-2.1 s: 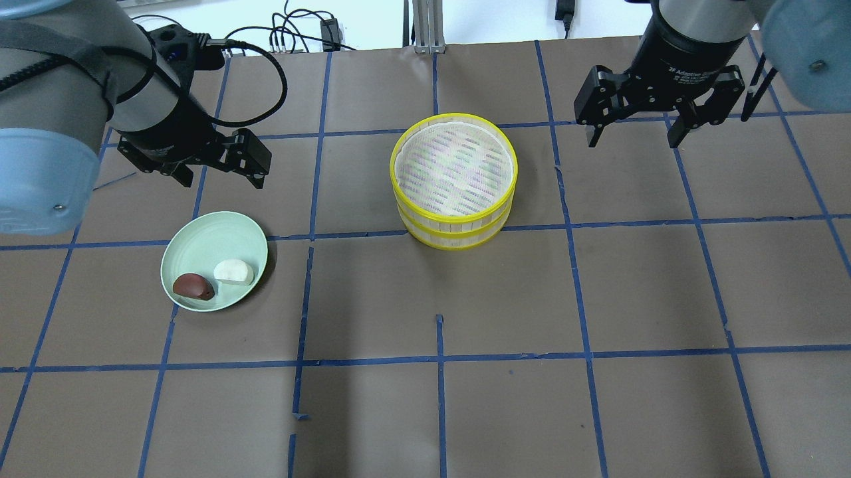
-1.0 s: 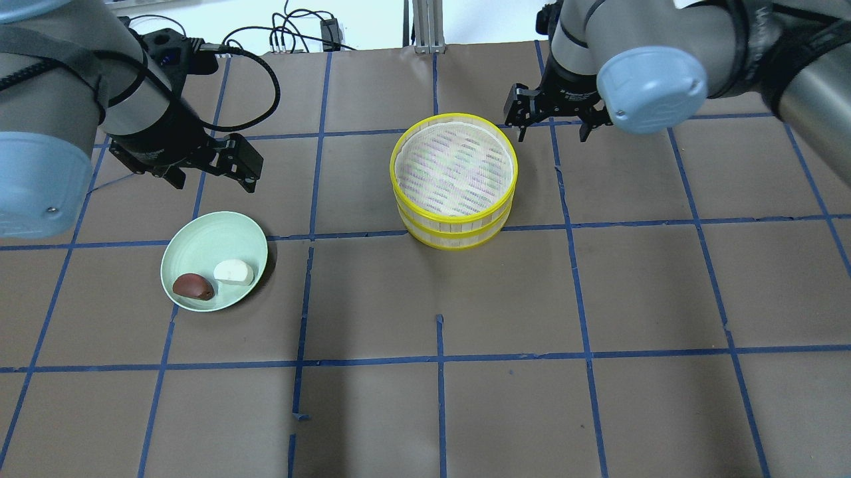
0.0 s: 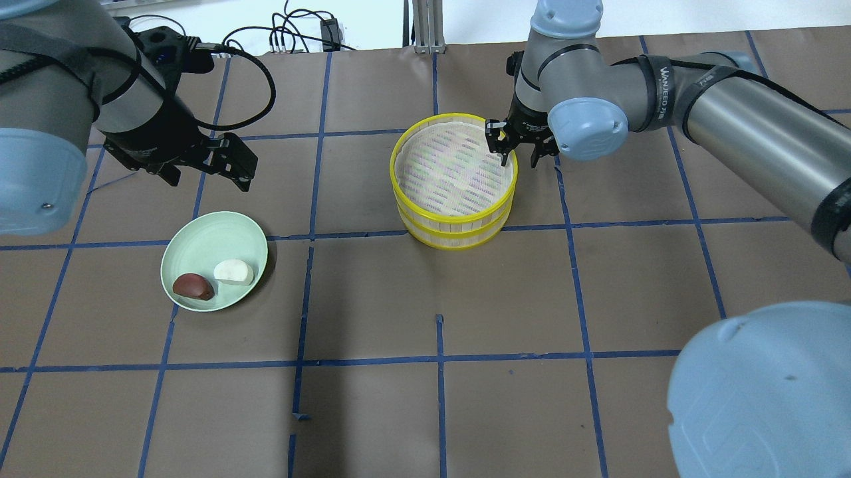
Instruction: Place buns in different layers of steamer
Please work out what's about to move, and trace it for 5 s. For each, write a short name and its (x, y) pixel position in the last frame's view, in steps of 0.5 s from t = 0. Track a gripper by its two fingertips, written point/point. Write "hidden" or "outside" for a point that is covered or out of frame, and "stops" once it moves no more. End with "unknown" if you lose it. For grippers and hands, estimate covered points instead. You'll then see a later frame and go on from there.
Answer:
upper yellow steamer layer: (453, 174) (468, 157) (515, 145) (544, 149) (572, 152) (586, 154) (586, 153) (586, 153) (567, 148) (547, 142) (487, 143)
white bun: (233, 271) (233, 271) (233, 271) (233, 271) (233, 271) (265, 247) (330, 199) (394, 150) (405, 158) (415, 167) (416, 169)
robot's left gripper: (181, 181)/(246, 186) (170, 209)/(226, 213) (191, 236)/(239, 239) (208, 266)/(247, 268) (224, 276)/(239, 277) (215, 230)/(218, 230) (273, 163)/(276, 162) (382, 150)/(385, 149) (418, 160)/(427, 157) (387, 159)/(430, 153) (260, 173)/(311, 181)
robot's right gripper: (504, 159)/(535, 161) (523, 155)/(528, 155) (578, 136)/(583, 135) (640, 134)/(645, 133) (645, 138)/(650, 137) (644, 137)/(649, 136) (645, 137)/(650, 136) (644, 137)/(649, 137) (645, 137)/(649, 137) (625, 135)/(630, 134) (547, 144)/(552, 144)

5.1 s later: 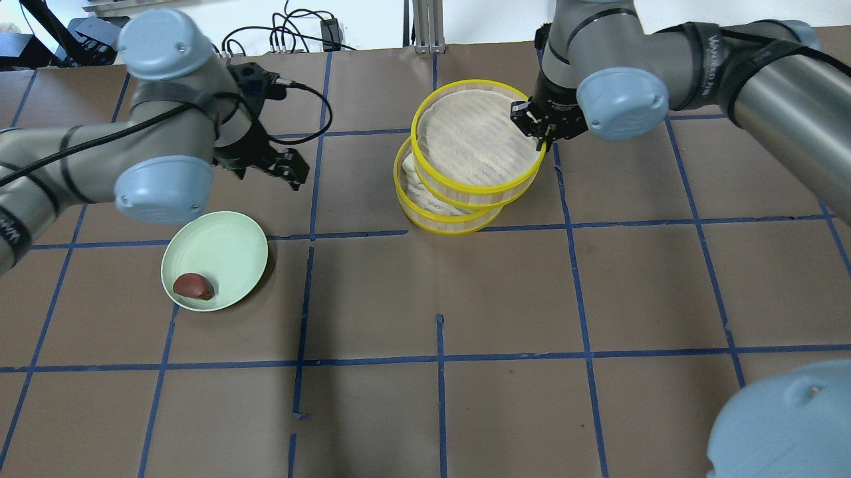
upper yellow steamer layer: (477, 143) (448, 155) (448, 159) stops
brown bun: (193, 287) (193, 287) (193, 287) (196, 290) (199, 292) (223, 266) (268, 210) (313, 154) (386, 123) (435, 125) (440, 142)
robot's left gripper: (243, 177)/(294, 187) (150, 228)/(197, 239) (147, 263)/(191, 269) (170, 269)/(214, 272) (182, 283)/(220, 286) (199, 287)/(210, 288) (209, 227)/(215, 227) (292, 147)/(298, 146) (391, 115)/(396, 113) (428, 110)/(433, 107) (410, 124)/(446, 109)
robot's right gripper: (539, 146)/(544, 146) (509, 157)/(514, 157) (509, 160)/(513, 160) (513, 160)/(517, 160) (511, 160)/(516, 160) (511, 162)/(518, 163) (507, 149)/(540, 151) (566, 118)/(621, 116) (610, 116)/(672, 117) (585, 134)/(652, 130) (586, 137)/(653, 132)

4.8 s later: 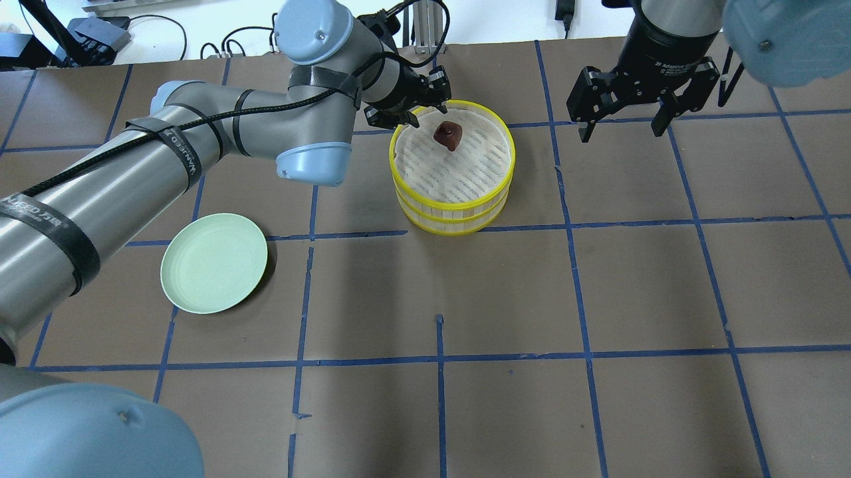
brown bun: (448, 135) (432, 147) (431, 146) (423, 142) (415, 143) stops
robot's left gripper: (422, 119)/(440, 109) (401, 125)/(448, 111) (399, 125)/(446, 115) (397, 124)/(445, 114) (328, 121)/(377, 123) (260, 121)/(311, 132) (236, 119)/(286, 135) (227, 124)/(276, 142) stops

